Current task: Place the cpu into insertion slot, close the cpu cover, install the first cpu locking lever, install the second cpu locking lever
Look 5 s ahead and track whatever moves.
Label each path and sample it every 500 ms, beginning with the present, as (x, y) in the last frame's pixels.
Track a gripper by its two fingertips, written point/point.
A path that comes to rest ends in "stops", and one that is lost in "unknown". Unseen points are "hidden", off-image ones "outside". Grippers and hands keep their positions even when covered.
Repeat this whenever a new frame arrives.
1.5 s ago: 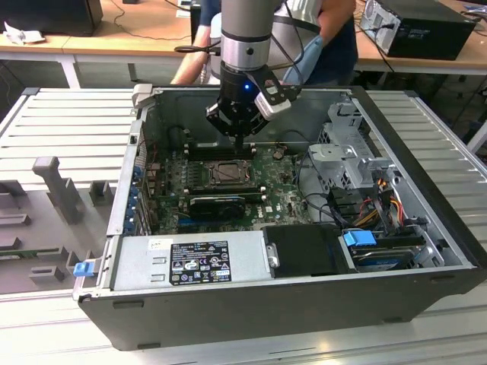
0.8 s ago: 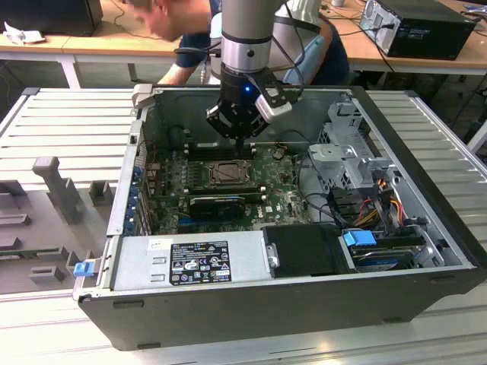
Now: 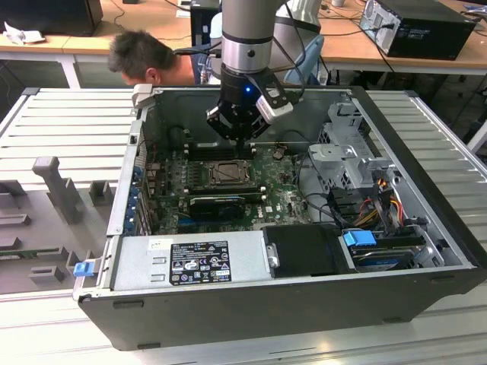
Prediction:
gripper: (239, 155)/(239, 155) (239, 157)/(239, 157) (240, 160)/(239, 160) (240, 163)/(240, 163) (241, 169)/(241, 169) (239, 171)/(239, 171) (237, 172)/(236, 172) (234, 174)/(234, 174) (230, 175)/(230, 175) (227, 176)/(226, 176) (222, 176)/(222, 176)

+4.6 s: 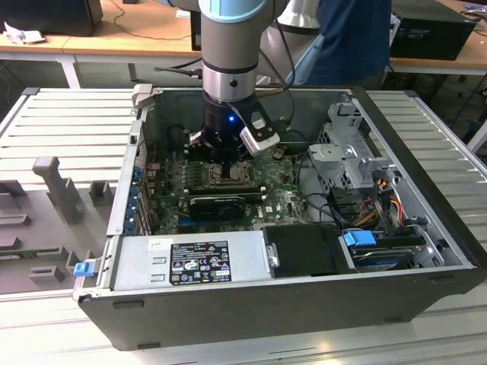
gripper: (226, 176)/(225, 176) (222, 176)/(222, 176) (220, 181)/(220, 181) (218, 184)/(218, 184) (215, 186)/(214, 186) (212, 186)/(212, 186) stops

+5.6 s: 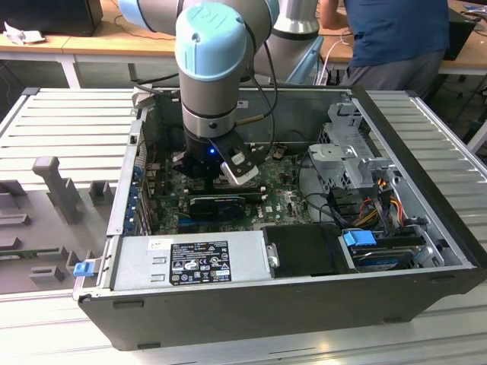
gripper: (209, 185)/(209, 185) (209, 184)/(209, 184) (209, 183)/(209, 183) (209, 183)/(208, 183) (208, 183)/(208, 183) (208, 183)/(208, 183) (208, 177)/(208, 177) (208, 167)/(208, 167) (215, 166)/(214, 166) (226, 166)/(226, 166) (228, 169)/(228, 170)

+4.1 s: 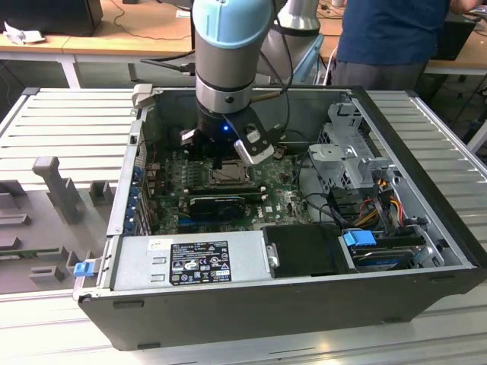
gripper: (218, 166)/(217, 166) (227, 166)/(227, 166) (228, 171)/(228, 171) (224, 175)/(224, 175) (217, 179)/(217, 179) (215, 183)/(215, 183) (212, 184)/(212, 184) stops

